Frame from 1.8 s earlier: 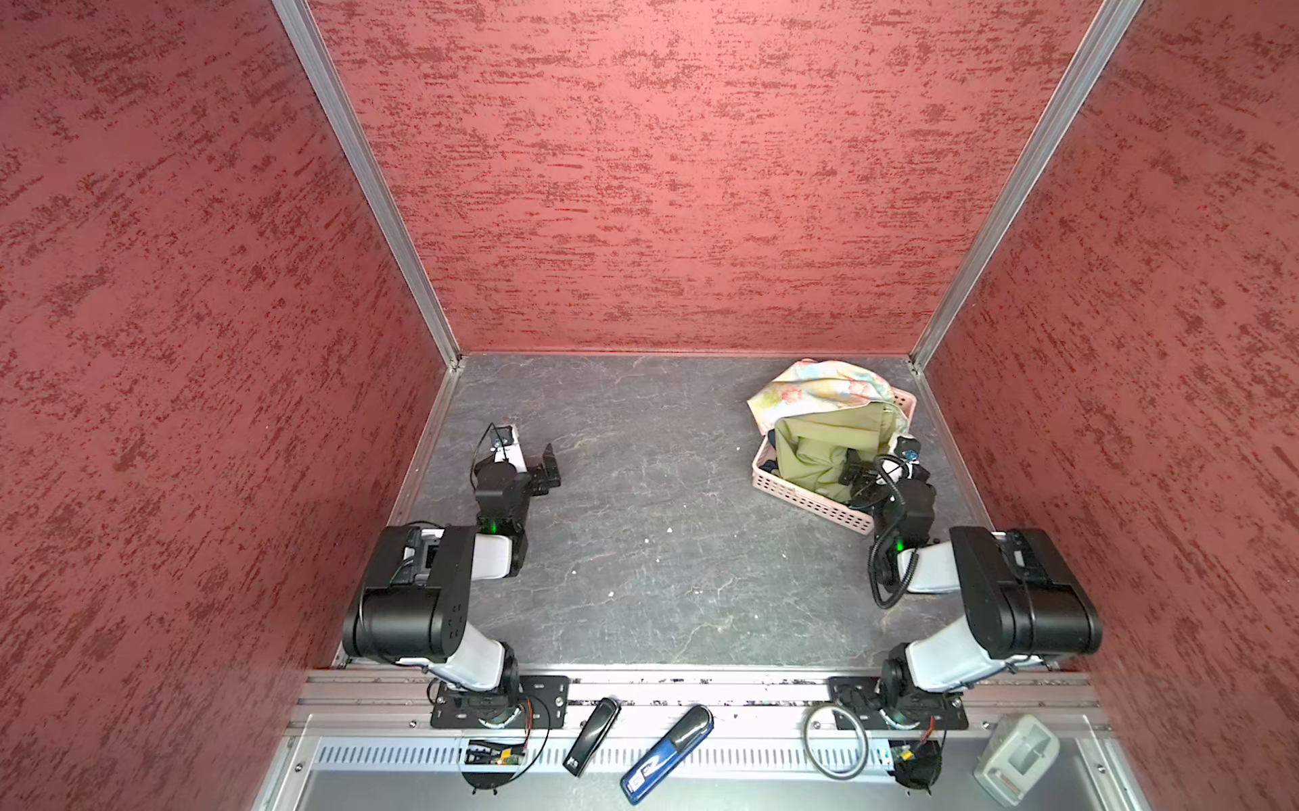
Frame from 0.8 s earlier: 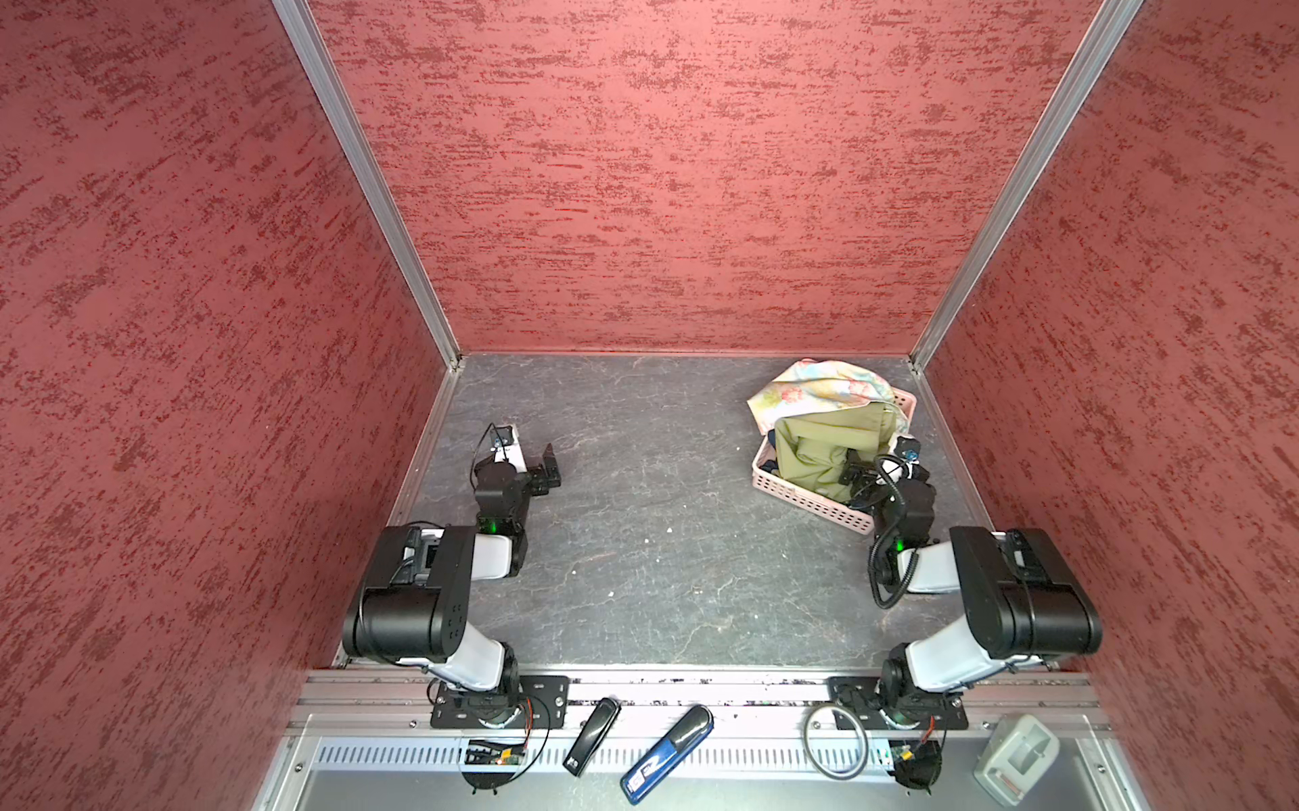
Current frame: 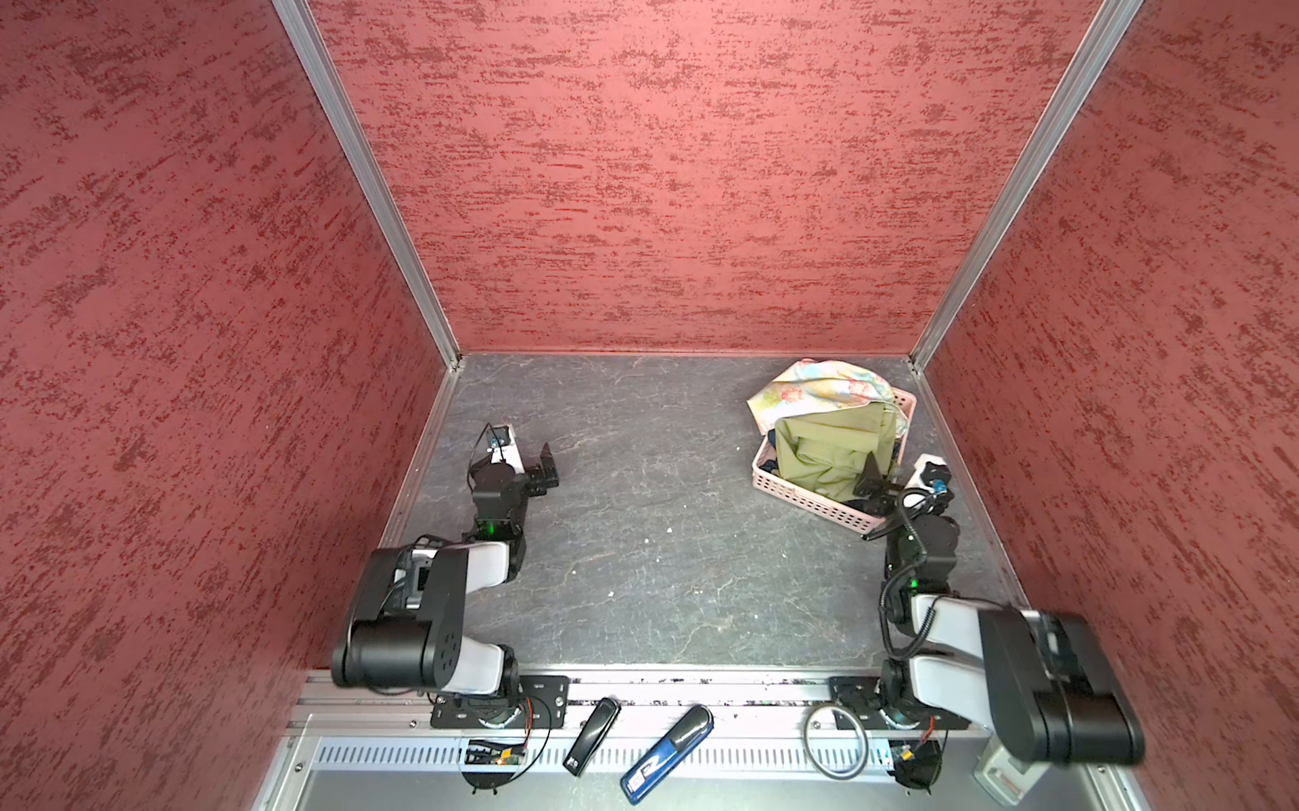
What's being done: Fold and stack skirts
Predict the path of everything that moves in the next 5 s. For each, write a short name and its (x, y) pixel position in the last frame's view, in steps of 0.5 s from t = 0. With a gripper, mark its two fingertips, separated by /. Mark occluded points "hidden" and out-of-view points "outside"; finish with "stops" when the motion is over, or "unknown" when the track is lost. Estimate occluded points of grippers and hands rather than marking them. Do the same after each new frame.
pastel floral skirt: (818, 391) (818, 391) (818, 391) (818, 391) (854, 401) (859, 401) (861, 400) (861, 399) (780, 391) (700, 383) (649, 436)
pink plastic basket: (834, 456) (834, 456) (834, 456) (834, 456) (883, 450) (891, 450) stops
olive green skirt: (836, 448) (836, 448) (836, 448) (836, 448) (899, 442) stops
robot's left gripper: (498, 453)/(547, 446) (529, 412)/(578, 404) (572, 422)/(618, 414) (549, 436)/(591, 418) (560, 440)/(601, 422) (564, 442)/(605, 424) (591, 456)/(633, 444) (589, 454)/(630, 440) (567, 442)/(607, 424) (538, 436)/(577, 414) (527, 452)/(565, 428)
robot's right gripper: (872, 455)/(923, 468) (914, 418)/(962, 447) (739, 378)/(785, 385) (683, 441)/(724, 445) (758, 462)/(801, 475) (721, 438)/(763, 436) (775, 429)/(821, 418) (825, 436)/(825, 436) (875, 299)/(876, 298) (741, 252)/(742, 252) (719, 405)/(759, 400)

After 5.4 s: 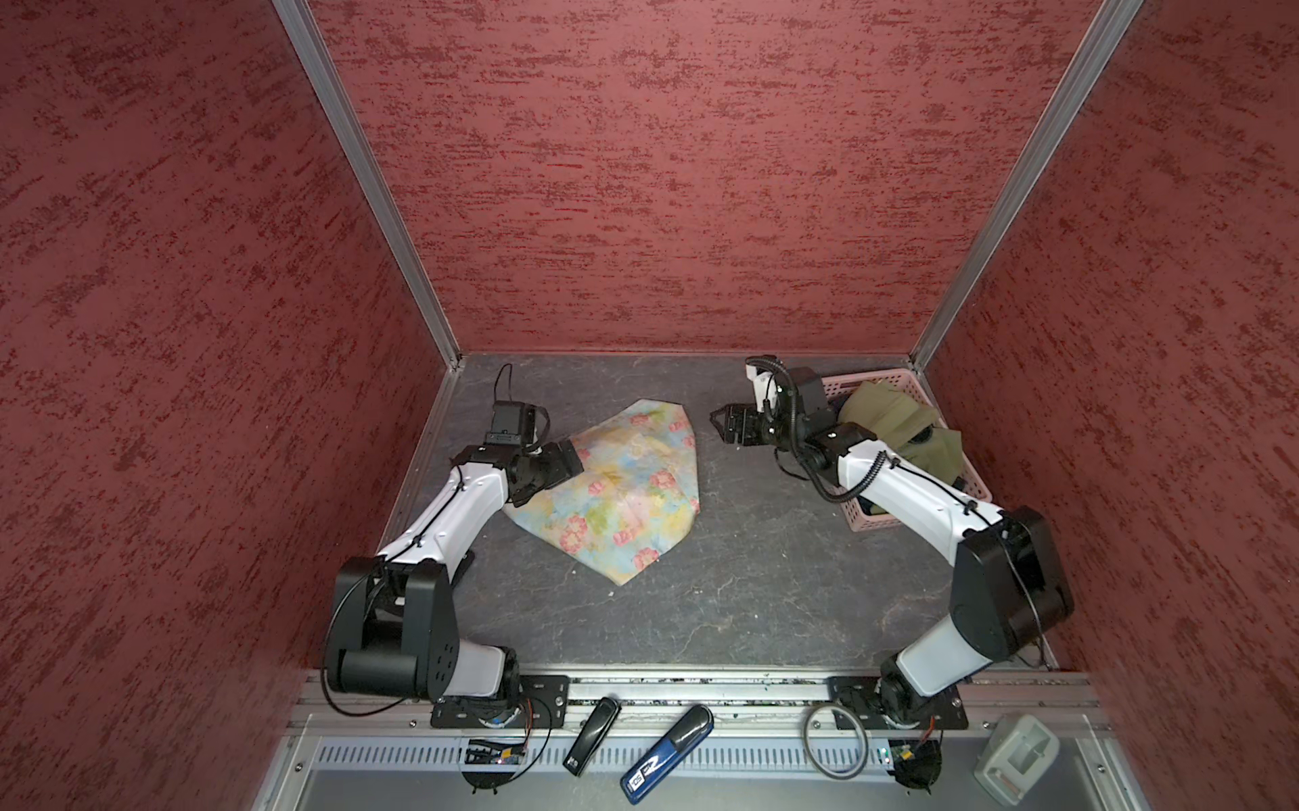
pastel floral skirt: (615, 491) (610, 491) (625, 487) (650, 483) (652, 483) (652, 483) (653, 482) (652, 481) (650, 479) (654, 486) (664, 505)
robot's left gripper: (540, 485)/(580, 463) (555, 436)/(596, 420) (550, 420)/(587, 403) (550, 428)/(589, 413) (522, 475)/(547, 457) (534, 469)/(549, 461) (546, 469)/(546, 468) (545, 447)/(545, 447) (539, 436)/(540, 436) (536, 432)/(537, 432) (548, 448)/(568, 432)
robot's right gripper: (712, 417)/(746, 416) (668, 484)/(681, 485) (685, 465)/(685, 465) (715, 436)/(741, 436) (686, 512)/(713, 504) (678, 551)/(703, 539) (676, 568)/(706, 552) (666, 573)/(696, 569) (653, 569)/(680, 574) (651, 532)/(652, 532) (710, 453)/(710, 453)

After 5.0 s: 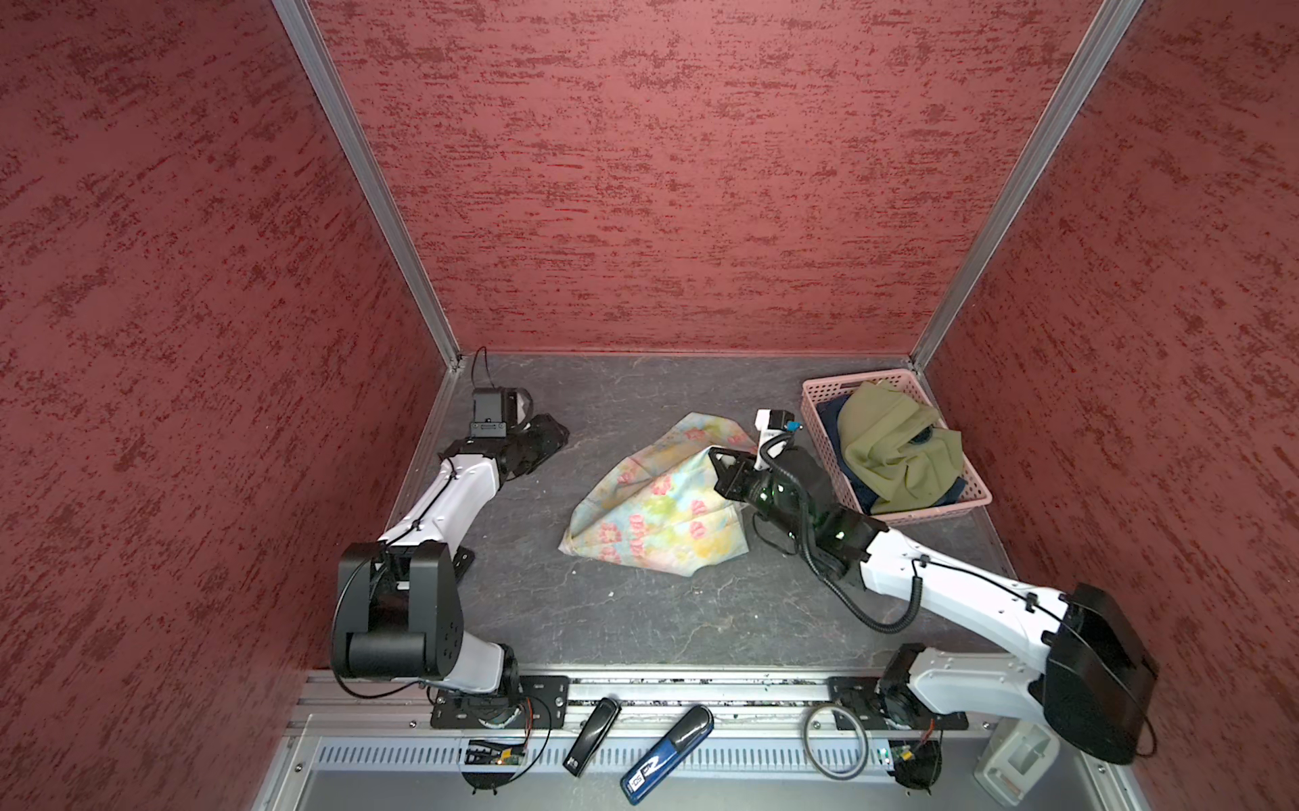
pastel floral skirt: (664, 505) (702, 481) (708, 468) (711, 465) (718, 458) (743, 435) (743, 430) (739, 421) (739, 424) (740, 418) (725, 418)
robot's left gripper: (548, 448)/(568, 432) (585, 500)/(605, 487) (616, 506)/(633, 497) (611, 511)/(611, 510) (596, 471)/(597, 471) (571, 424)/(572, 423) (624, 477)/(649, 480) (624, 432)/(654, 437) (646, 389)/(672, 395) (668, 379)/(684, 385) (652, 354)/(653, 354)
robot's right gripper: (710, 453)/(710, 453) (738, 409)/(738, 409) (731, 402)/(732, 402) (734, 403)/(735, 404) (757, 385)/(758, 385) (774, 349)/(774, 349) (770, 343)/(771, 343) (767, 333)/(767, 333) stops

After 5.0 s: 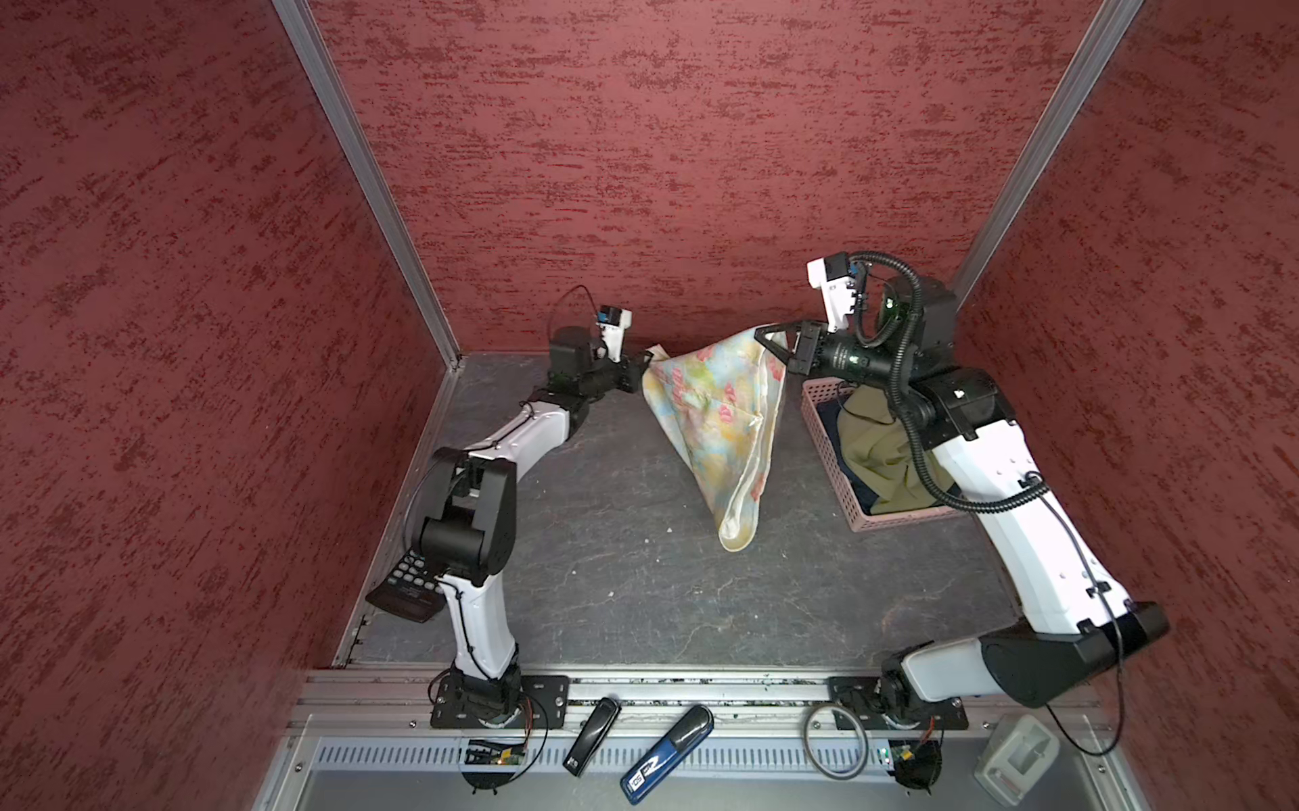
pastel floral skirt: (725, 418) (667, 350) (653, 368) (650, 407) (647, 438) (646, 437) (643, 432) (648, 432) (653, 433) (657, 433) (665, 430)
robot's left gripper: (652, 354)/(653, 354) (535, 302)/(535, 302) (551, 417)/(556, 410) (502, 402)/(536, 379) (541, 476)/(580, 464) (540, 486)/(579, 476) (546, 472)/(578, 460) (555, 480)/(582, 472) (554, 513)/(578, 506) (566, 522)/(584, 515) (576, 494)/(577, 494)
robot's right gripper: (759, 332)/(760, 332) (758, 279)/(759, 279) (744, 375)/(762, 377) (745, 419)/(771, 421) (721, 506)/(745, 513) (714, 496)/(731, 500) (712, 430)/(713, 430) (723, 426)/(723, 426) (729, 422)/(729, 422) stops

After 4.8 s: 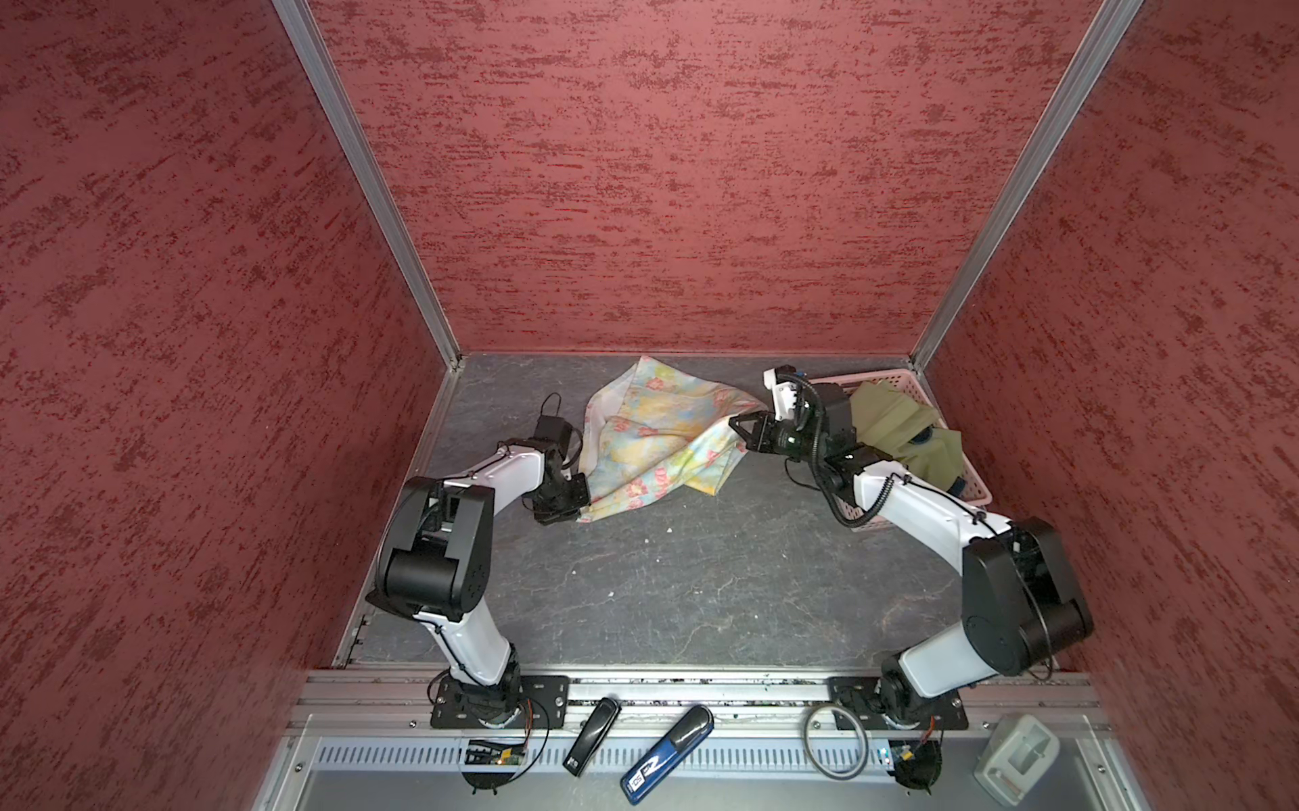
pastel floral skirt: (660, 434) (672, 424) (658, 440) (654, 440) (647, 436) (647, 436) (647, 436) (647, 436) (648, 435) (645, 428) (637, 413)
robot's left gripper: (579, 515)/(580, 515) (558, 411)/(559, 411) (552, 382)/(552, 382) (555, 382)/(556, 382) (539, 376)/(581, 364) (508, 421)/(549, 402) (514, 448)/(548, 424) (522, 441)/(548, 422) (541, 432)/(549, 427) (549, 428)/(550, 427) (536, 349)/(536, 349)
robot's right gripper: (731, 421)/(732, 421) (748, 400)/(749, 401) (744, 410)/(745, 410) (735, 405)/(735, 405) (746, 410)/(772, 417) (674, 499)/(699, 499) (660, 512)/(682, 512) (668, 507)/(690, 508) (665, 509)/(687, 511) (672, 497)/(673, 497) (711, 378)/(712, 378)

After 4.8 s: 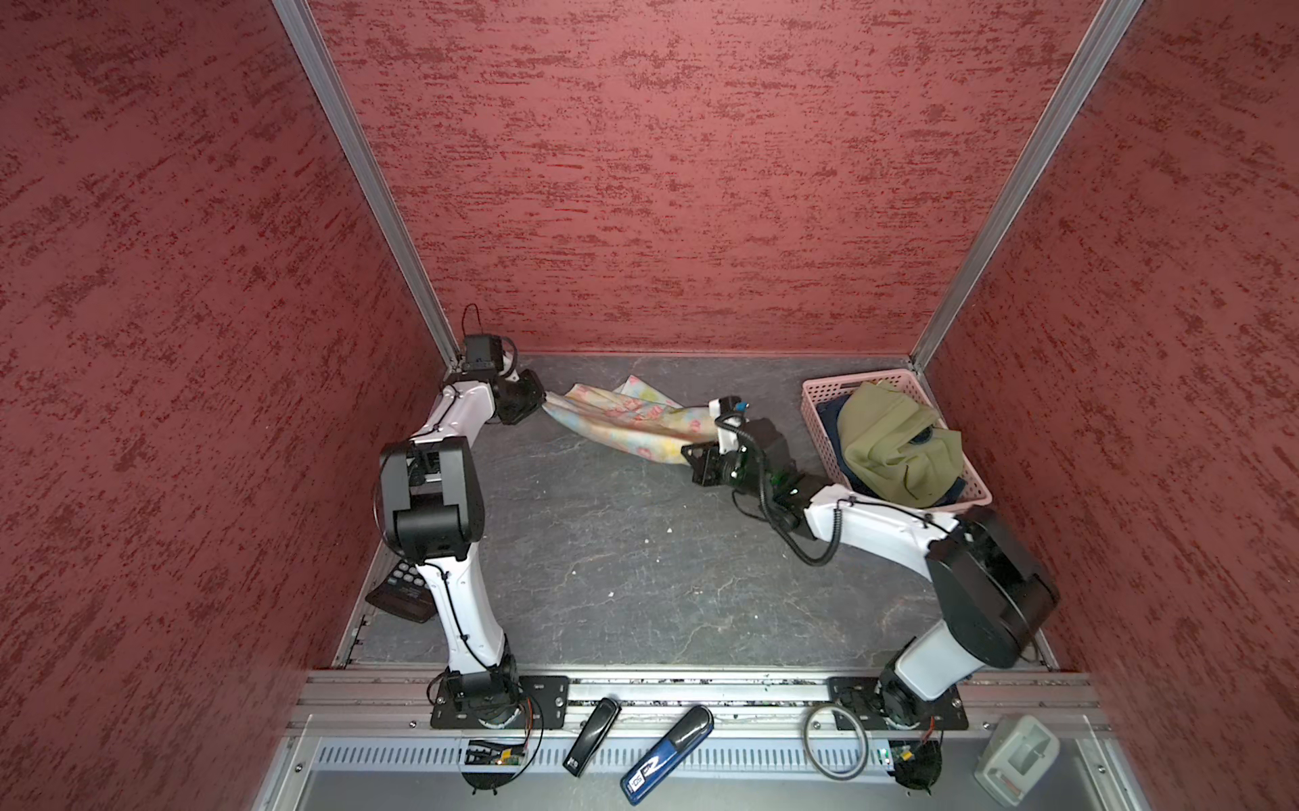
pastel floral skirt: (639, 420) (633, 403) (631, 383) (651, 411) (670, 512) (670, 529) (670, 529) (670, 529) (670, 526) (678, 507) (677, 487)
robot's left gripper: (544, 399)/(545, 398) (522, 294)/(523, 293) (532, 280)/(533, 279) (570, 371)/(570, 370) (552, 458)/(591, 443) (553, 437)/(591, 416) (572, 441)/(597, 425) (584, 430)/(601, 418) (596, 424)/(601, 420) (596, 415)/(597, 415) (590, 397)/(590, 396)
robot's right gripper: (685, 448)/(686, 448) (735, 323)/(735, 323) (731, 321)/(732, 321) (752, 410)/(752, 410) (755, 484)/(782, 474) (728, 431)/(749, 435) (739, 440)/(758, 450) (736, 445)/(753, 455) (731, 437)/(745, 447) (740, 403)/(740, 403) (737, 382)/(739, 383)

